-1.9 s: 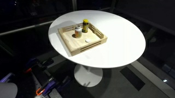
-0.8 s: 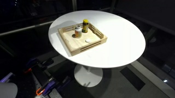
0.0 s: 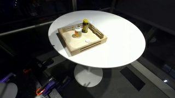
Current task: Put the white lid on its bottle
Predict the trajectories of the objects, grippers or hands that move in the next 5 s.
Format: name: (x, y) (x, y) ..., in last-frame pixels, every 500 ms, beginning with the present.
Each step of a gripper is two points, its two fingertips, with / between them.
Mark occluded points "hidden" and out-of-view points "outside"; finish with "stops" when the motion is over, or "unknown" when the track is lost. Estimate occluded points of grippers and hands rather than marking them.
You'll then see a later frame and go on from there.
gripper: outside (87, 14)/(78, 9) (88, 27)/(81, 20) (89, 31)/(82, 24) (90, 33)/(83, 26) (93, 37)/(86, 31) (93, 40)/(87, 34) (93, 41)/(86, 35) (91, 41)/(85, 35) (91, 42)/(85, 36) (91, 43)/(86, 38)

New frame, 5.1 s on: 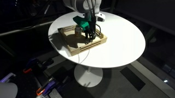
white bottle lid: (88, 41) (88, 40) (91, 35) (88, 29) (86, 27) (86, 27) (83, 25) (81, 24) (79, 24) stops
gripper: (90, 42)/(87, 39) (91, 42)/(88, 39) (93, 37)/(90, 35) (91, 31)/(88, 28) (89, 29)/(86, 27) (89, 29)/(85, 27) (86, 27)/(83, 25) (84, 26)/(80, 24) (82, 26)/(79, 24) stops

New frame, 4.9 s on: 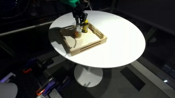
gripper: (81, 26)/(78, 24) (81, 26)/(78, 24) (81, 26)/(78, 25) (81, 26)/(78, 24) (81, 26)/(77, 25) (81, 27)/(78, 25) (81, 27)/(78, 25) (81, 27)/(78, 25) (82, 27)/(76, 23) (83, 24)/(75, 20) (81, 19)/(73, 15)

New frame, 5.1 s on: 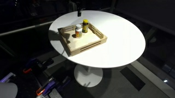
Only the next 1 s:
gripper: (79, 17)/(71, 12) (72, 5)/(64, 1) outside

